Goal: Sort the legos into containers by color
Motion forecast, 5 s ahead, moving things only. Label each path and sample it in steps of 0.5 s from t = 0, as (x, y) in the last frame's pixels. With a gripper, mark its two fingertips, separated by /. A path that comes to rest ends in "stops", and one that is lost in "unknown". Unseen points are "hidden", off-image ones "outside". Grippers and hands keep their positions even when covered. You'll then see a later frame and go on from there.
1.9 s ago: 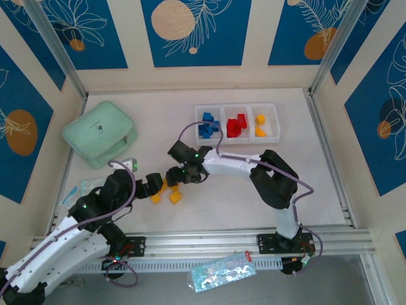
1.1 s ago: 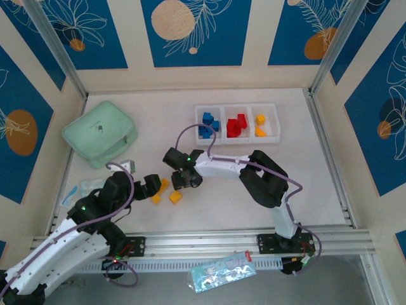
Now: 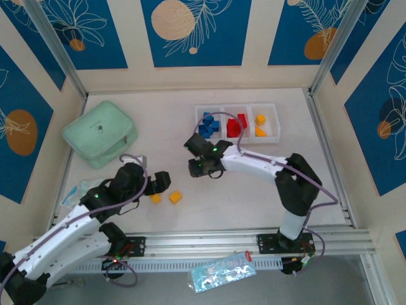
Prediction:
robot's left gripper: (146, 181)/(166, 177) (170, 173)/(189, 171) (187, 162)/(206, 161) (190, 158)/(209, 158) (183, 158)/(202, 157) (155, 175)/(176, 173) (137, 185)/(158, 180) (133, 188)/(154, 182) (132, 188)/(153, 181) (133, 187)/(155, 181) (144, 180)/(166, 176)
robot's right gripper: (196, 170)/(202, 169) (238, 142)/(244, 143) (263, 123)/(269, 124) (264, 119)/(274, 122) (244, 124)/(256, 127) (205, 165)/(219, 162) (180, 195)/(194, 188) (172, 202)/(186, 192) (172, 199)/(182, 192) (175, 196)/(183, 191) (205, 164)/(214, 162)

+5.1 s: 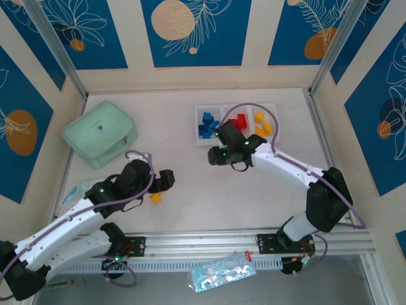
robot's left gripper: (148, 178)/(170, 174) (167, 165)/(187, 162) (170, 159)/(190, 156) (163, 156)/(183, 151) (152, 158)/(172, 152) (146, 167)/(167, 161) (138, 176)/(158, 168) (128, 180)/(149, 172) (125, 183)/(146, 175) (125, 183)/(146, 175) (131, 180)/(152, 173)
robot's right gripper: (213, 158)/(222, 157) (253, 125)/(262, 127) (259, 113)/(269, 116) (258, 114)/(270, 118) (222, 129)/(236, 130) (183, 160)/(198, 158) (168, 182)/(185, 180) (158, 184)/(176, 183) (157, 184)/(176, 182) (167, 185)/(176, 183) (177, 180)/(184, 178)

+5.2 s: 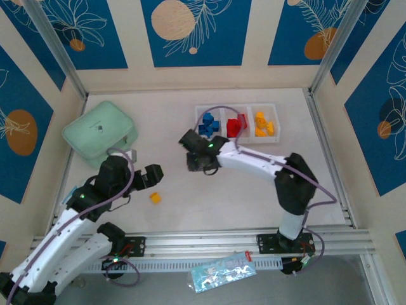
long yellow lego: hidden (243, 140) (261, 128) (261, 129) hidden (261, 129) stops
robot's left gripper: (140, 176)/(160, 170) (166, 171)/(185, 167) (175, 162)/(194, 160) (169, 161)/(189, 159) (144, 168)/(165, 164) (126, 180)/(148, 173) (115, 186)/(137, 177) (114, 186)/(137, 177) (120, 183)/(143, 175) (152, 166)/(172, 162) (165, 158)/(185, 155)
robot's right gripper: (194, 165)/(201, 164) (245, 138)/(252, 140) (258, 121)/(266, 124) (249, 118)/(262, 121) (201, 159)/(217, 156) (165, 191)/(180, 183) (153, 205)/(164, 194) (156, 199)/(162, 193) (166, 184)/(171, 180) (229, 135)/(235, 135) (261, 115)/(268, 116)

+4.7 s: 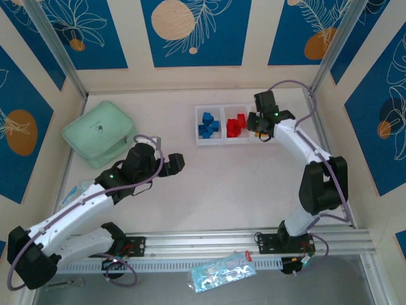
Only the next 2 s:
robot's left gripper: (160, 162)/(181, 158) (164, 157)/(184, 154) (132, 149)/(154, 143) (109, 157)/(132, 154) (121, 149)/(143, 151)
robot's right gripper: (252, 125)/(258, 126) (257, 113)/(269, 115) (261, 123)/(284, 127) (265, 147)/(286, 150) (257, 144)/(278, 144)

